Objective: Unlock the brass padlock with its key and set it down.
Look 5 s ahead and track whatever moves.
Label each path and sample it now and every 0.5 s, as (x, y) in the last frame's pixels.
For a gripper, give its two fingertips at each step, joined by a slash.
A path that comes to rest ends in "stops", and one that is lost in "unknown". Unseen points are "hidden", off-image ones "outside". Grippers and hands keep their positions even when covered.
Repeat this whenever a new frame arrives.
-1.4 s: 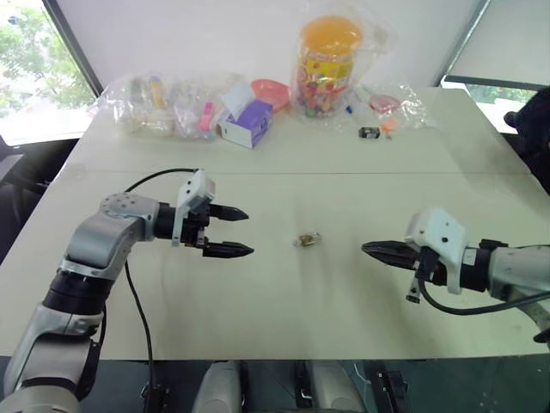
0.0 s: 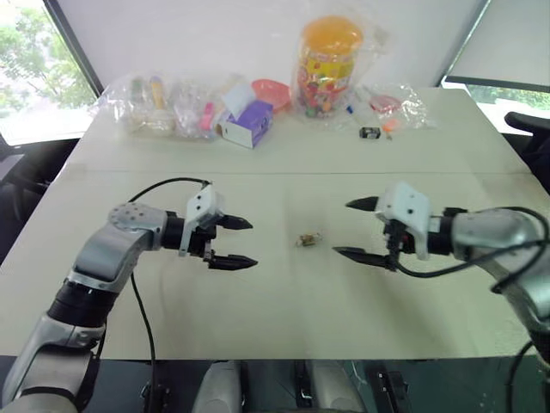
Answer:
brass padlock with key: (308, 240) (308, 240) (308, 242) (304, 239) (293, 211) (290, 210) (290, 210) (295, 199) (299, 192) (294, 202) (294, 203)
left gripper: (253, 226)/(258, 262) (251, 223)/(255, 260) (249, 224)/(254, 261) (252, 214)/(259, 247) (268, 203)/(275, 229) (273, 205)/(277, 215) (276, 207)/(279, 210) (283, 194)/(284, 198) (287, 183)/(288, 189) (281, 189)/(285, 198) (284, 196)/(292, 209)
right gripper: (345, 205)/(332, 248) (310, 219)/(306, 254) (299, 232)/(299, 253) (295, 232)/(296, 246) (283, 201)/(284, 217) (279, 200)/(280, 216) (278, 200)/(278, 216) (284, 188)/(283, 205) (289, 181)/(286, 198) (282, 191)/(281, 209) (282, 192)/(283, 210)

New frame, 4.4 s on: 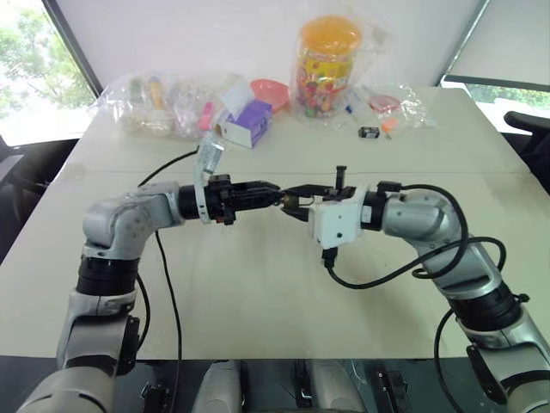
brass padlock with key: (294, 202) (294, 203) (295, 203) (295, 202) (292, 200) (286, 195) (288, 197) (290, 200) (302, 218) (300, 223) (296, 223)
left gripper: (280, 188)/(284, 195) (283, 195)/(291, 207) (285, 197)/(293, 207) (287, 198)/(294, 205) (284, 195)/(291, 202) (278, 191)/(285, 197) (280, 192)/(288, 198) (282, 194)/(290, 200) (296, 213)/(303, 218) (292, 216)/(305, 223) (272, 213)/(290, 226)
right gripper: (282, 191)/(281, 208) (282, 192)/(282, 210) (282, 191)/(283, 210) (282, 190)/(283, 211) (289, 185)/(289, 210) (302, 194)/(302, 198) (301, 195)/(300, 199) (301, 197)/(300, 201) (341, 209)/(340, 213) (348, 214)/(346, 217) (345, 218)/(344, 221)

